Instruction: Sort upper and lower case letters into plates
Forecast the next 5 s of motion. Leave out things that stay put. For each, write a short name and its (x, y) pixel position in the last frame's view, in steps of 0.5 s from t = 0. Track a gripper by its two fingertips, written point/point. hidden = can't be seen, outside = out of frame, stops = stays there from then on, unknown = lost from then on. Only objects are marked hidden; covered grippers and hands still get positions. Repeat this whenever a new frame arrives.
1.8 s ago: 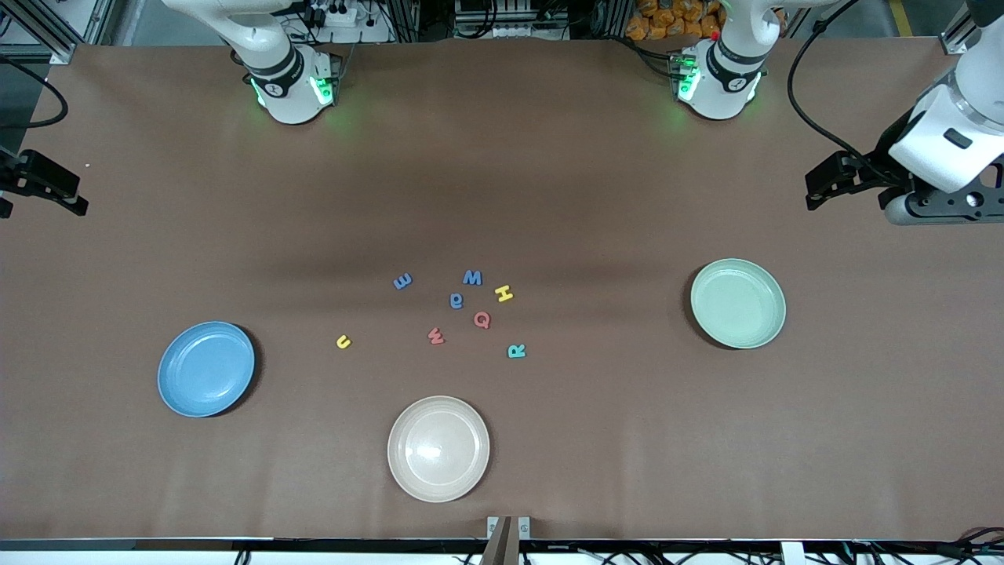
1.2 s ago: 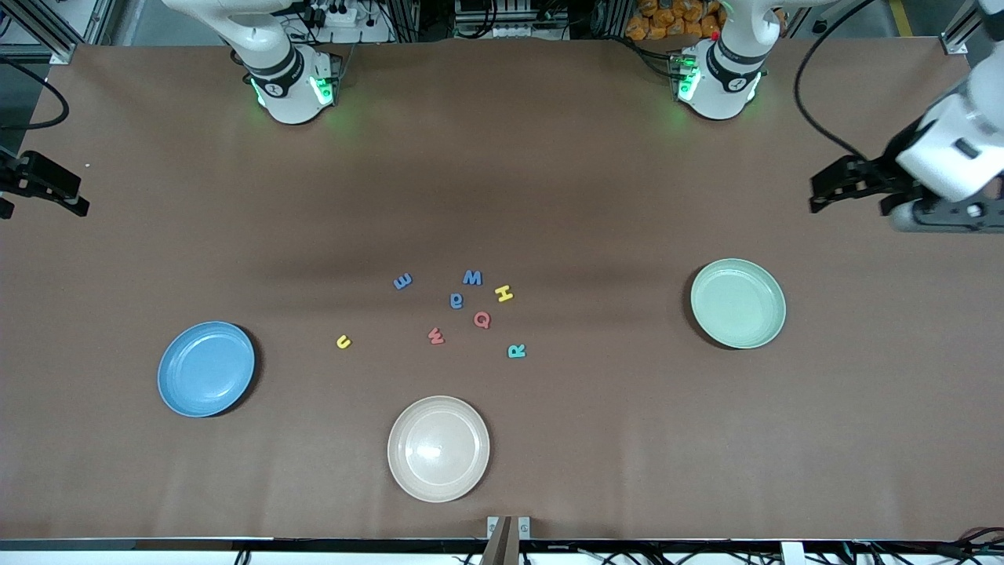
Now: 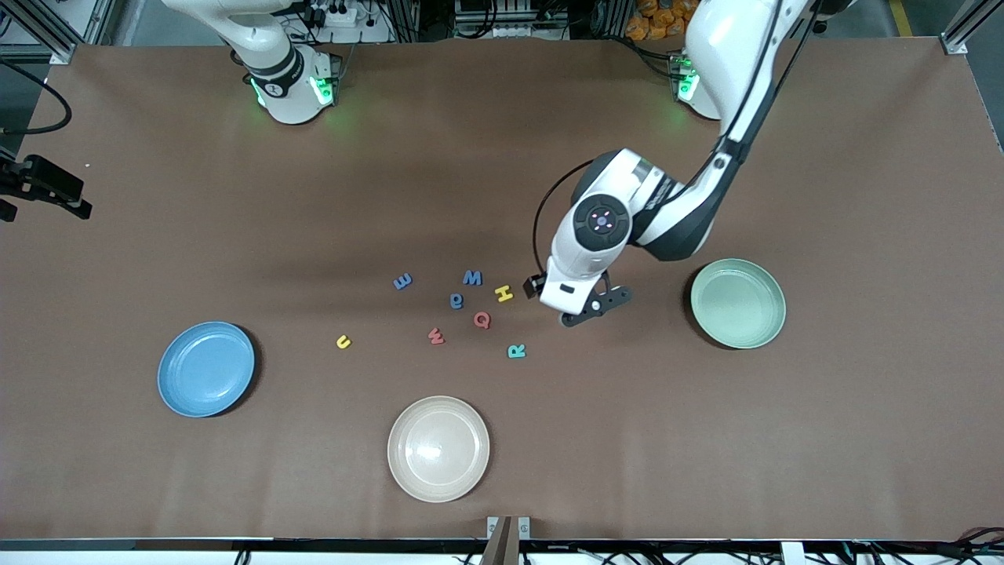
robot's left gripper: (538, 293)/(577, 274) (496, 304)/(529, 281) (490, 302)/(522, 280) (490, 299)/(522, 279) (493, 297)/(514, 284) (495, 296)/(511, 287) (498, 299)/(511, 291) (523, 314)/(536, 306) (593, 298)/(609, 292) (692, 280)/(709, 281) (724, 278)/(750, 285)
robot's right gripper: (21, 217)/(89, 214) (20, 217)/(89, 214) (21, 217)/(89, 214) (20, 217)/(89, 214) (21, 217)/(89, 215) (86, 264)/(147, 259) (223, 317)/(272, 314) (354, 318)/(400, 321) (415, 305)/(456, 312) (433, 301)/(473, 305) (433, 297)/(472, 301)

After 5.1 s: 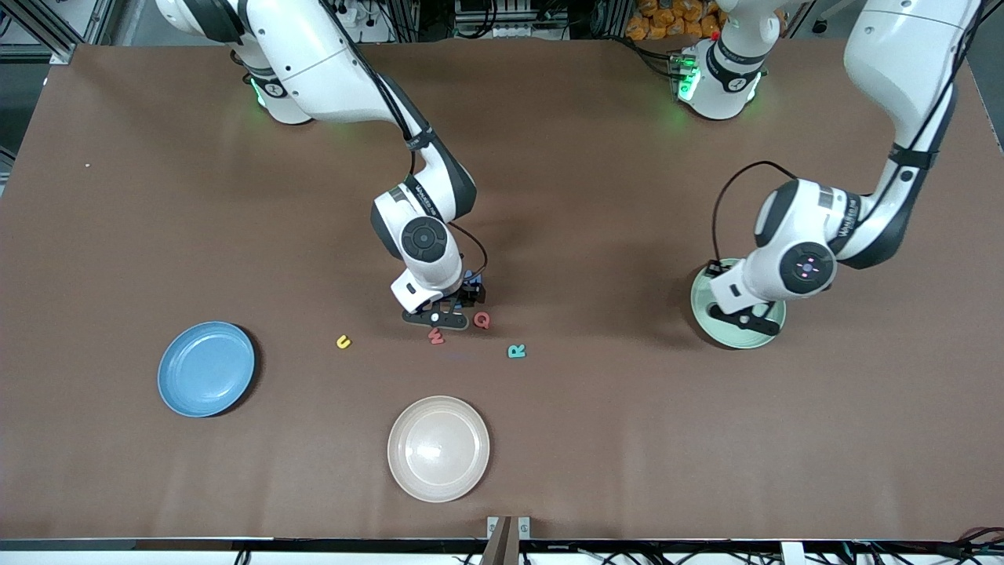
robot's left gripper: (714, 276)/(745, 285) (640, 273)/(676, 272) (576, 287)/(609, 271) (524, 292)/(554, 266) (488, 298)/(495, 265) (480, 295)/(480, 261) (471, 293)/(472, 257) (467, 293)/(470, 264) (465, 289)/(467, 270) (464, 288)/(466, 273) (475, 301)/(476, 287)
robot's right gripper: (433, 296)/(472, 301) (442, 299)/(466, 302) (442, 305)/(453, 306) (349, 325)/(362, 326) (241, 354)/(255, 354) (181, 372)/(202, 373) (180, 360)/(216, 380) (228, 351)/(250, 385) (263, 358)/(276, 397) (288, 358)/(299, 397) (308, 340)/(331, 372)

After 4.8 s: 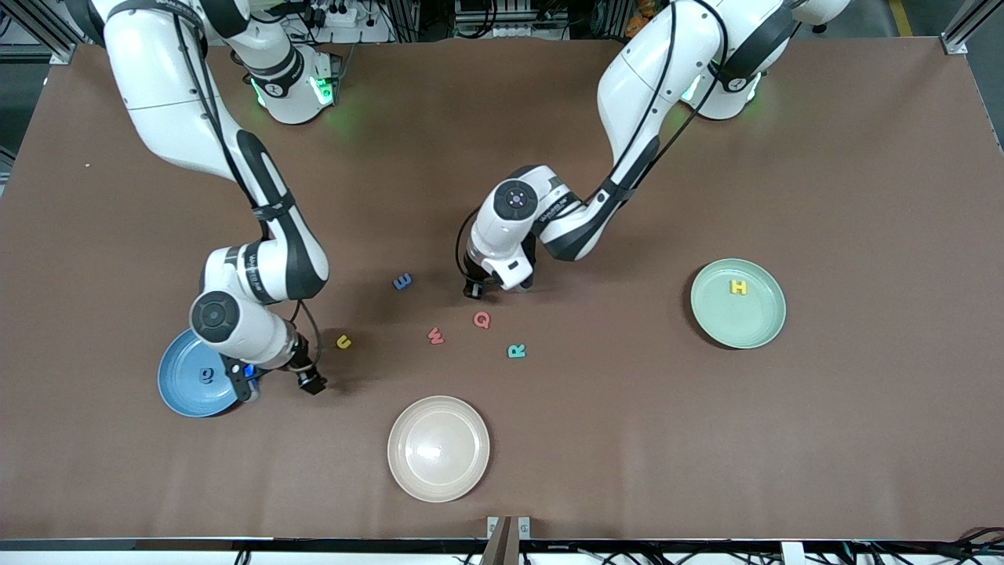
yellow letter u: (344, 341) (344, 341) (344, 341) hidden hidden hidden hidden hidden hidden (221, 355) (221, 355)
robot's left gripper: (466, 292)/(468, 278) (487, 298)/(490, 284) (536, 274)/(545, 262) (646, 264)/(661, 259) (687, 263)/(704, 265) (703, 273)/(720, 280) (687, 267)/(727, 282) (626, 261)/(668, 263) (536, 276)/(573, 256) (497, 310)/(518, 276) (483, 331)/(483, 293)
robot's right gripper: (305, 346)/(322, 381) (310, 338)/(335, 367) (324, 336)/(348, 365) (331, 331)/(355, 359) (336, 328)/(359, 356) (342, 337)/(352, 349) (335, 342)/(342, 350) (242, 357)/(250, 365) (197, 354)/(211, 367) (190, 346)/(220, 372) (188, 345)/(218, 371)

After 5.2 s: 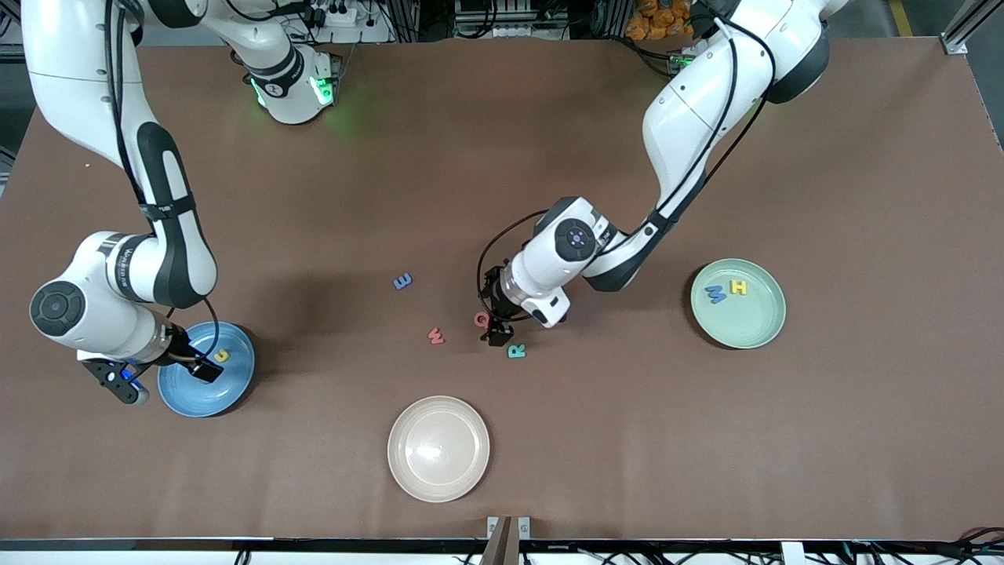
robot's left gripper: (483, 338)/(480, 298) (483, 341)/(478, 303) (482, 340)/(476, 303) (480, 338)/(475, 308) (479, 336)/(475, 313) (479, 335)/(476, 317) (478, 335)/(476, 318) (480, 337)/(477, 320) (481, 338)/(478, 322) (483, 336)/(480, 321) (490, 337)/(486, 322)
robot's right gripper: (188, 345)/(218, 371) (190, 344)/(220, 370) (190, 344)/(220, 370) (190, 343)/(220, 370) (209, 345)/(239, 372) (258, 337)/(287, 367) (275, 337)/(304, 366) (277, 340)/(307, 369) (278, 344)/(308, 373) (276, 350)/(306, 379) (270, 356)/(302, 384)

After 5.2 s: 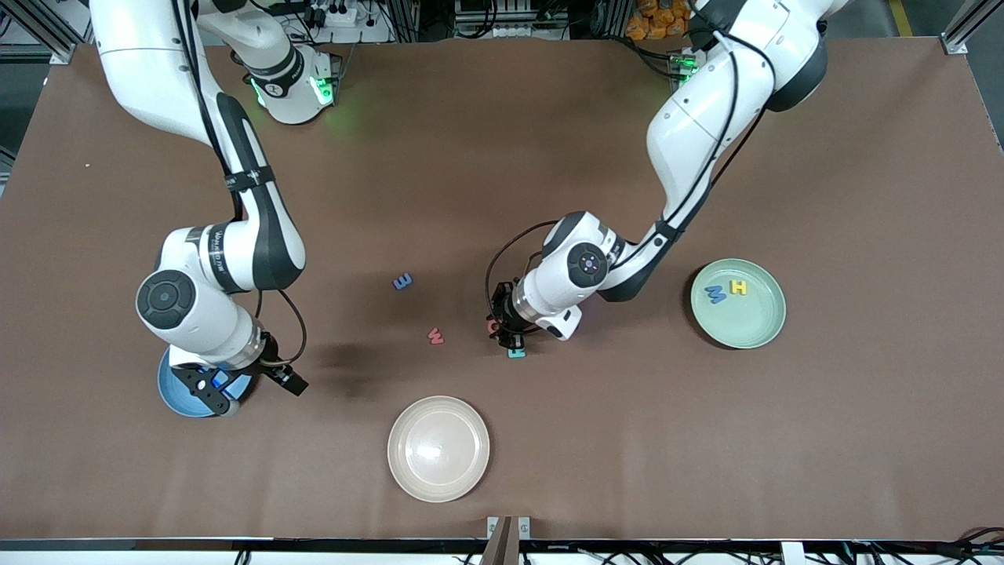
red letter Q: (494, 326) (513, 323) (569, 308) (658, 282) (715, 275) hidden hidden hidden hidden hidden (723, 281)
robot's left gripper: (492, 336)/(489, 321) (509, 334)/(507, 318) (559, 320)/(560, 303) (650, 288)/(656, 273) (709, 274)/(718, 262) (714, 268)/(726, 260) (718, 267)/(733, 256) (715, 269)/(737, 253) (667, 278)/(691, 250) (579, 303)/(591, 264) (538, 337)/(538, 296)
robot's right gripper: (269, 358)/(301, 386) (274, 360)/(314, 378) (310, 357)/(355, 353) (363, 349)/(404, 337) (411, 358)/(451, 343) (424, 347)/(461, 329) (423, 338)/(459, 320) (428, 338)/(451, 325) (425, 340)/(436, 334) (312, 365)/(326, 362) (187, 364)/(201, 366)

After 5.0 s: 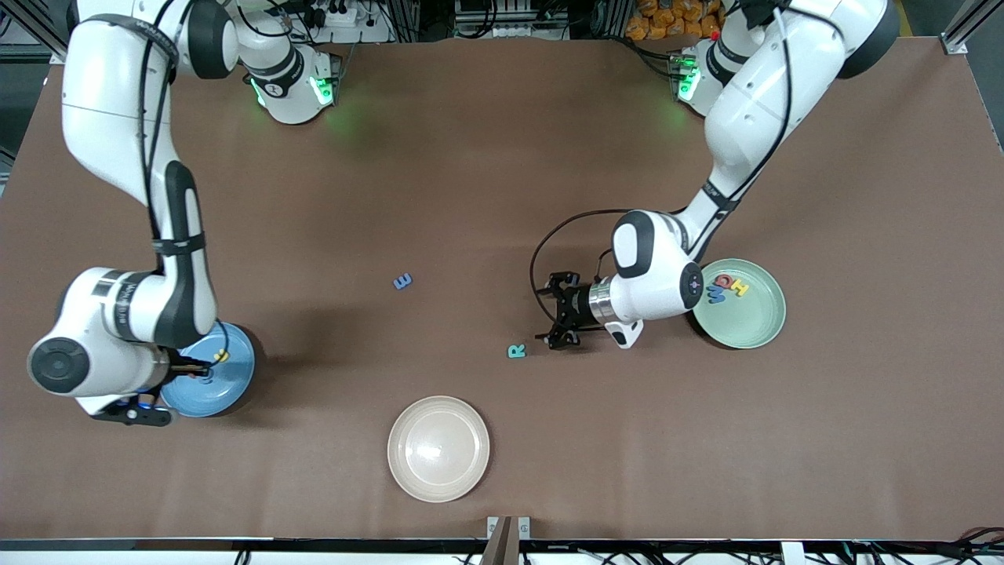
teal letter R: (516, 352) (516, 352) (510, 355) (510, 355) (510, 354) (510, 352) (510, 350) (508, 346) (509, 344) (521, 342) (535, 339)
robot's left gripper: (538, 336)/(539, 295) (522, 350)/(516, 310) (522, 359)/(514, 320) (519, 362)/(511, 323) (507, 364)/(501, 326) (506, 363)/(502, 335) (507, 359)/(505, 340) (506, 356)/(505, 344) (506, 355)/(505, 343) (511, 352)/(510, 339) (560, 339)/(561, 326)
robot's right gripper: (189, 365)/(203, 366) (152, 356)/(193, 364) (150, 355)/(195, 364) (171, 352)/(215, 358) (186, 356)/(230, 362) (196, 354)/(240, 359) (197, 354)/(241, 359) (197, 354)/(241, 359) (206, 353)/(250, 357) (239, 348)/(283, 352) (254, 314)/(297, 324)

